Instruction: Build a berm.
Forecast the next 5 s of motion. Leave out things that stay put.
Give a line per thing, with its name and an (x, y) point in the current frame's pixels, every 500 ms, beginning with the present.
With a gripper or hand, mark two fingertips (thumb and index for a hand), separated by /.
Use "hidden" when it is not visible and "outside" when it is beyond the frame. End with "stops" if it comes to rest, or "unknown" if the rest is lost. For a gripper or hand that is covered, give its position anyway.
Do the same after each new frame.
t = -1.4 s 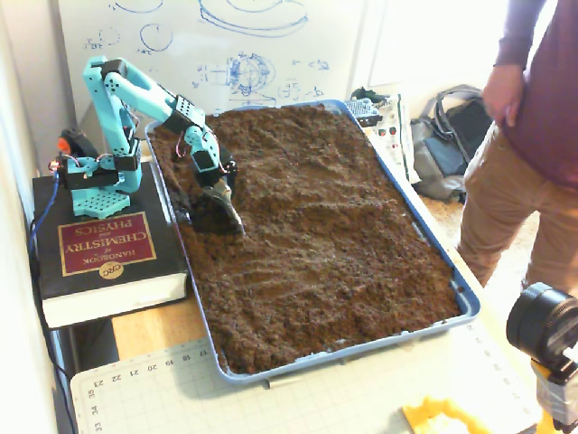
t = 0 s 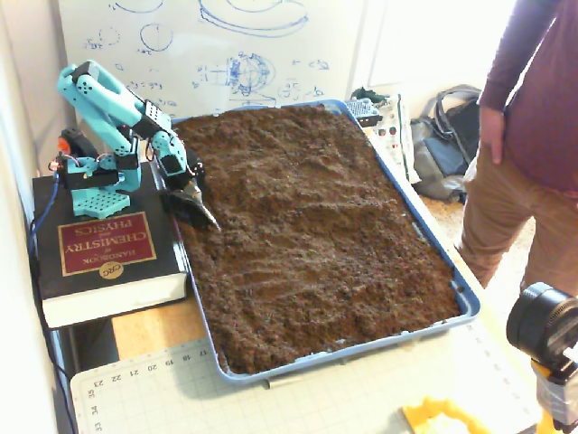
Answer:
metal trowel blade: (197, 203) (197, 203) (197, 203) (196, 201) (211, 165) (193, 167) (185, 169) (182, 169) (182, 169) (176, 175) (183, 176)
robot gripper: (194, 199)/(201, 194) (194, 199)/(201, 194) (194, 199)/(201, 194) (193, 197)/(200, 192) (207, 163)/(213, 159) (190, 165)/(196, 161) (182, 167)/(188, 163) (178, 166)/(184, 163) (178, 166)/(184, 163) (173, 173)/(180, 170) (182, 171)/(189, 168)

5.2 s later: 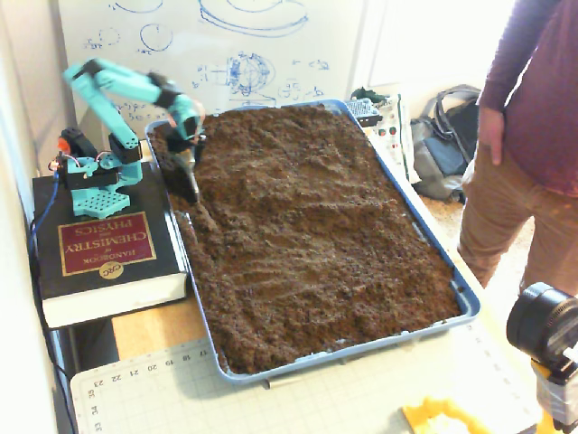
metal trowel blade: (188, 175) (204, 168) (213, 162) (187, 161) (198, 198) (214, 209) (228, 178) (196, 166) (208, 190) (218, 192) (227, 190)
robot gripper: (187, 169)/(194, 166) (203, 163)/(211, 161) (212, 158)/(219, 156) (186, 157)/(194, 155) (198, 193)/(206, 189) (215, 203)/(223, 200) (227, 175)/(236, 172) (195, 162)/(203, 158) (208, 185)/(216, 182) (218, 187)/(226, 185) (227, 184)/(235, 182)

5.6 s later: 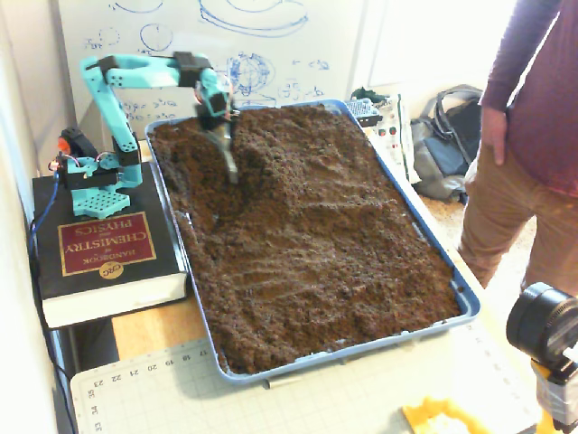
metal trowel blade: (225, 153) (187, 145) (196, 158) (210, 154) (227, 141) (221, 155) (204, 197) (208, 212) (227, 202) (235, 183) (227, 189)
robot gripper: (223, 147)/(231, 144) (187, 141)/(194, 138) (196, 153)/(203, 150) (209, 149)/(216, 146) (225, 137)/(232, 133) (219, 150)/(226, 146) (201, 191)/(210, 187) (208, 207)/(216, 203) (227, 199)/(235, 195) (234, 179)/(242, 176) (226, 184)/(234, 180)

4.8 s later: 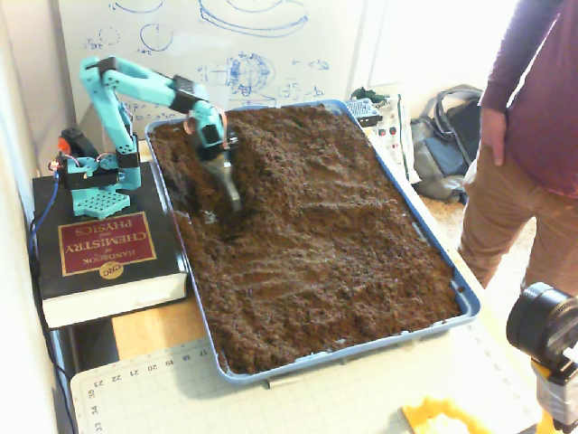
metal trowel blade: (226, 181) (229, 202) (250, 184) (221, 177) (193, 169) (220, 156) (246, 142) (286, 128) (324, 134) (313, 154) (291, 160)
robot gripper: (224, 175)/(232, 172) (228, 196)/(237, 193) (249, 180)/(257, 176) (221, 172)/(229, 169) (194, 164)/(202, 161) (218, 151)/(225, 147) (241, 137)/(249, 133) (279, 124)/(286, 120) (318, 131)/(325, 127) (309, 151)/(316, 147) (287, 156)/(295, 153)

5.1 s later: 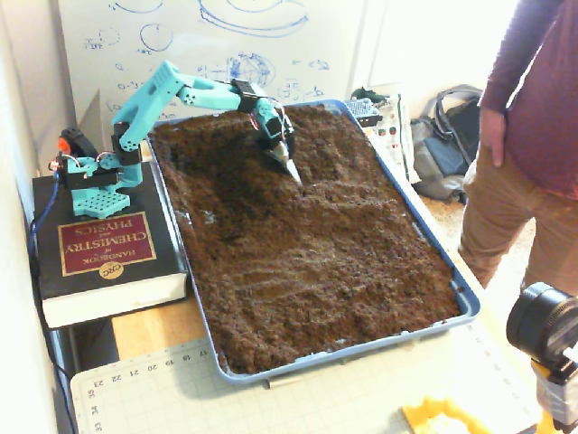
metal trowel blade: (286, 161) (312, 130) (315, 160) (297, 159) (294, 148) (291, 139) (287, 140) (295, 145) (350, 168) (342, 207) (330, 212)
robot gripper: (283, 156)/(291, 154) (307, 126)/(315, 122) (312, 156)/(320, 153) (294, 155)/(301, 151) (291, 144)/(299, 141) (287, 136)/(296, 133) (283, 135)/(291, 132) (291, 140)/(299, 137) (344, 168)/(352, 165) (340, 209)/(348, 206) (327, 211)/(335, 209)

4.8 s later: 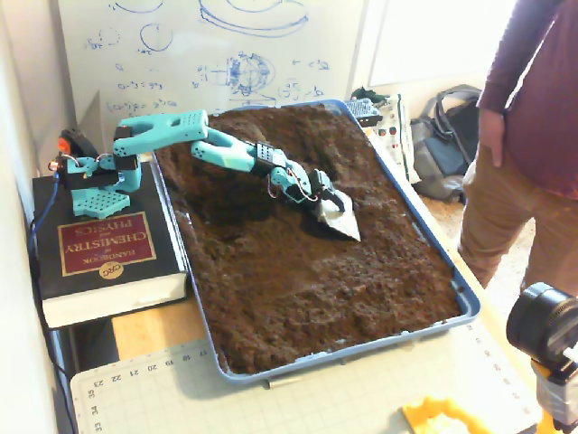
metal trowel blade: (340, 212) (316, 211) (292, 204) (302, 191) (313, 178) (293, 175) (266, 156) (247, 147) (213, 169) (207, 180) (204, 174)
robot gripper: (337, 212)/(344, 210) (313, 210)/(321, 208) (289, 202)/(297, 199) (299, 189)/(307, 186) (310, 176)/(318, 173) (291, 172)/(299, 169) (266, 152)/(274, 150) (247, 143)/(256, 140) (214, 165)/(222, 162) (207, 176)/(215, 173) (203, 170)/(211, 167)
human hand: (498, 166)/(489, 159) (499, 165)/(490, 158) (499, 165)/(490, 158) (514, 176)/(504, 169) (530, 187)/(518, 180) outside outside outside outside outside outside

